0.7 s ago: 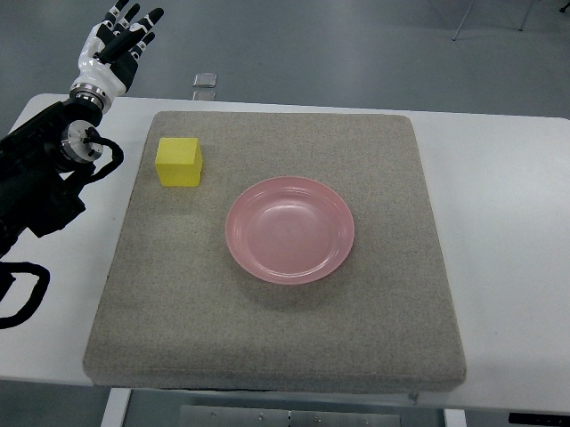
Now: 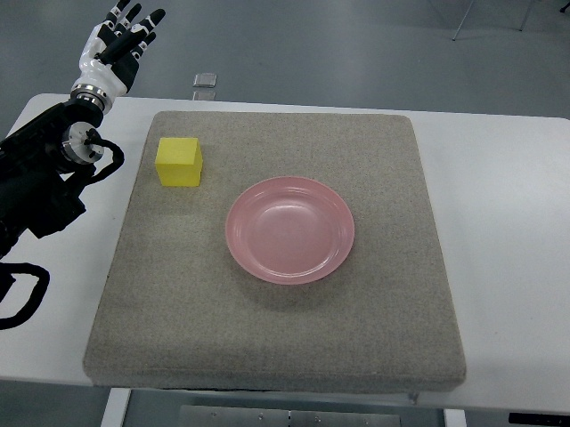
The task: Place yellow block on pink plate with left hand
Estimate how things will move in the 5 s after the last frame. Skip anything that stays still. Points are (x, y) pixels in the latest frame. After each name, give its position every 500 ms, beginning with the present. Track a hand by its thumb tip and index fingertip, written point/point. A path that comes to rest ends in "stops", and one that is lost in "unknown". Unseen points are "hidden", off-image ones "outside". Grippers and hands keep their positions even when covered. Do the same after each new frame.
black and white robot hand: (163, 12)/(126, 1) (169, 17)/(134, 1) (175, 21)/(141, 2) (182, 26)/(149, 3) (212, 56)/(188, 12) (218, 90)/(216, 30) (203, 134)/(227, 73) (187, 162)/(223, 107) (176, 176)/(212, 124) (169, 183)/(204, 138) (172, 176)/(200, 145)

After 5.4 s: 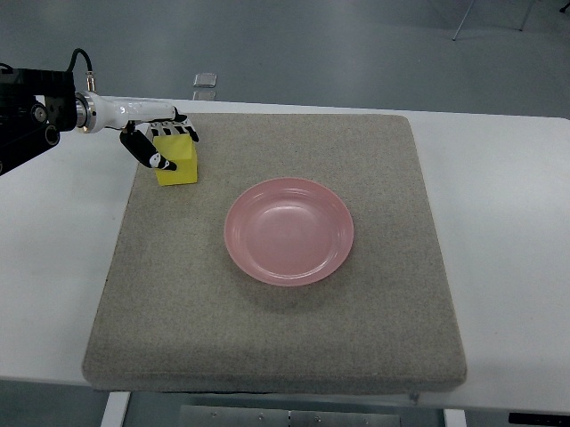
yellow block: (175, 160) (198, 151) (260, 164) (308, 201) (300, 213) (296, 215) (293, 213) stops
black and white robot hand: (175, 167)/(197, 140) (197, 159)/(221, 131) (255, 174)/(285, 146) (301, 210)/(337, 185) (294, 224)/(329, 201) (288, 230)/(332, 198) (279, 221)/(331, 178) (251, 179)/(294, 124) (212, 123)/(237, 57) (201, 81)/(200, 17) (184, 55)/(169, 12)

